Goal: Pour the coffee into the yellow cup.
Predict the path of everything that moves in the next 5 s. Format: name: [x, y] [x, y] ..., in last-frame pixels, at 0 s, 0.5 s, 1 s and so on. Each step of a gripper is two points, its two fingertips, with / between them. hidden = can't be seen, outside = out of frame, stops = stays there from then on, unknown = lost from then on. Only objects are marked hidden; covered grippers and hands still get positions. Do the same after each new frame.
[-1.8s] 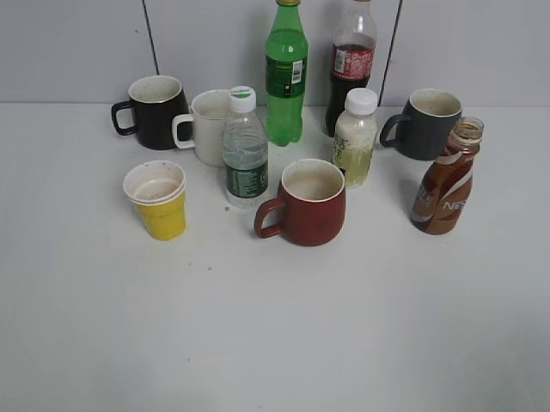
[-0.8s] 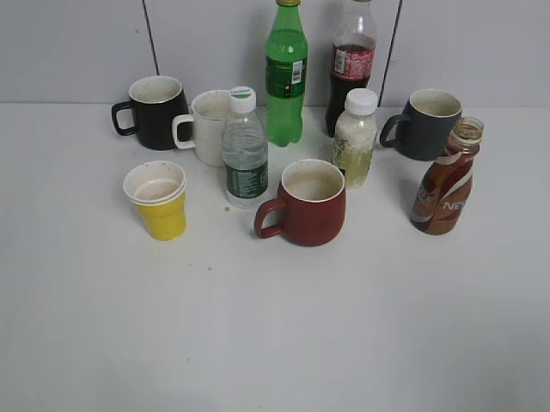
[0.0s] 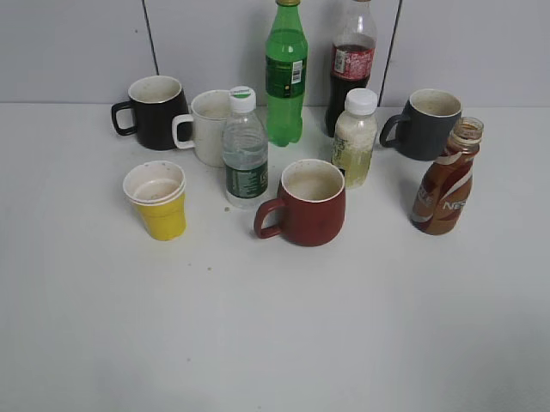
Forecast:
yellow paper cup: [157, 199] [157, 199] [157, 199] [157, 199] [157, 199] [157, 199] [157, 199] [157, 197] [157, 194] [157, 190] [157, 187]
robot's left gripper: outside outside outside outside/[27, 87] [61, 182]/[91, 192] [96, 213]/[130, 230] [123, 196]/[154, 218] [145, 198]/[172, 220] [155, 185]/[181, 205] [173, 189]/[197, 209] [168, 185]/[191, 200]
robot's right gripper: outside outside outside outside [458, 120]/[513, 108] [450, 172]/[501, 164] [439, 210]/[487, 206] [440, 209]/[488, 205] [447, 206]/[495, 204] stops

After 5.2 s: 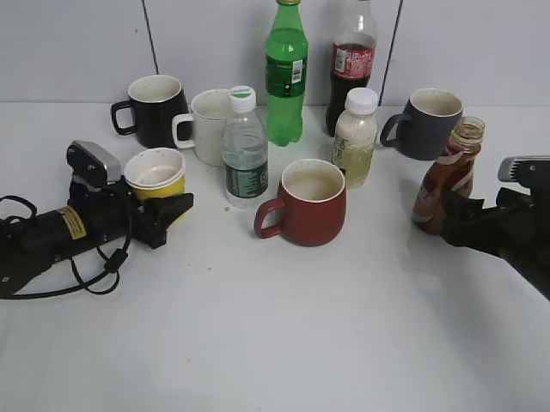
yellow paper cup: [158, 186] [166, 179] [183, 191] [221, 199] [258, 206] [276, 214] [279, 200] [281, 198] [283, 204] [285, 209] [285, 211]
brown Nescafe coffee bottle: [446, 179] [449, 178] [443, 172] [420, 150] [396, 128] [364, 146] [352, 133] [346, 126] [342, 124] [339, 122] [339, 120]
robot's left gripper: [171, 187]/[189, 199] [182, 177]/[197, 192] [195, 191]/[207, 207] [225, 176]/[237, 194] [279, 208]/[289, 231] [297, 220]/[308, 244] [299, 206]/[310, 229] [302, 204]/[313, 229] [301, 215]/[311, 241] [304, 210]/[313, 237] [304, 209]/[313, 236]
robot's right gripper: [448, 196]/[497, 195] [424, 201]/[469, 200] [416, 184]/[452, 184] [399, 178]/[435, 173] [365, 149]/[399, 129] [329, 165]/[353, 129] [328, 143]/[344, 100] [329, 132]/[340, 87] [331, 131]/[338, 86] [332, 129]/[337, 85] [334, 118]/[338, 74]

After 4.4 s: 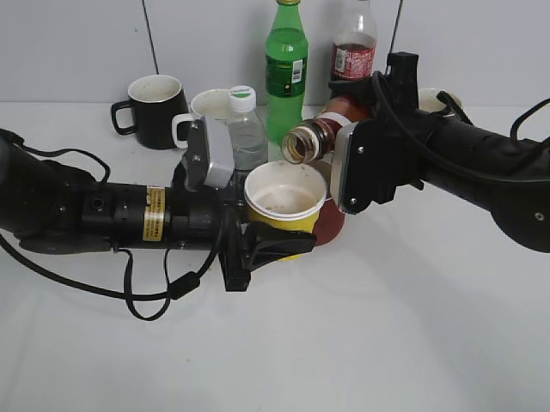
yellow paper cup: [284, 209] [285, 210] [286, 212] [286, 213] [286, 213] [286, 213] [286, 212] [252, 205] [206, 195] [186, 185] [173, 180]
brown Nescafe coffee bottle: [339, 123] [339, 120] [339, 118] [339, 117] [339, 117] [339, 116] [347, 108] [397, 104] [458, 107] [447, 144] [440, 169]
robot's left gripper: [303, 213]/[313, 240] [304, 209]/[313, 236] [305, 213]/[313, 240] [305, 217]/[313, 245] [305, 217]/[313, 245] [305, 217]/[313, 245] [305, 217]/[313, 245] [282, 201]/[291, 226] [220, 197]/[230, 216] [188, 168]/[203, 181] [187, 188]/[202, 201]
robot's right gripper: [332, 130]/[337, 86] [334, 120]/[338, 76] [335, 116]/[339, 72] [335, 116]/[339, 72] [335, 116]/[339, 72] [335, 115]/[339, 71] [332, 116]/[343, 71] [349, 102]/[384, 72] [423, 132]/[463, 123] [410, 182]/[446, 174] [404, 180]/[439, 172]

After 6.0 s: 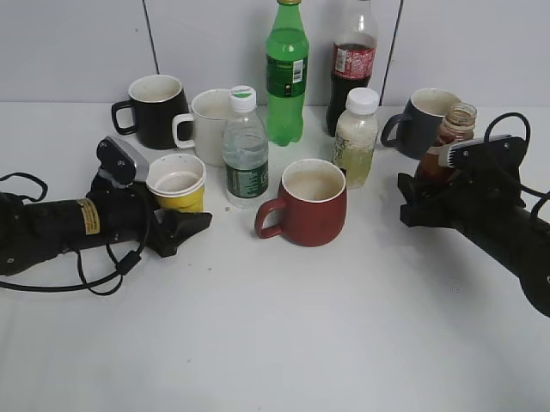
brown Nescafe coffee bottle: [441, 167] [438, 172] [436, 176] stops
robot's left gripper: [185, 198]/[207, 218] [173, 202]/[198, 223] [160, 216]/[186, 237] [101, 209]/[137, 223] [41, 189]/[90, 197] outside outside outside outside outside outside
robot's right gripper: [404, 180]/[439, 172] [401, 187]/[435, 179] [399, 183]/[442, 174] [415, 207]/[460, 199] [447, 234]/[495, 230] [507, 227]/outside outside outside outside outside outside

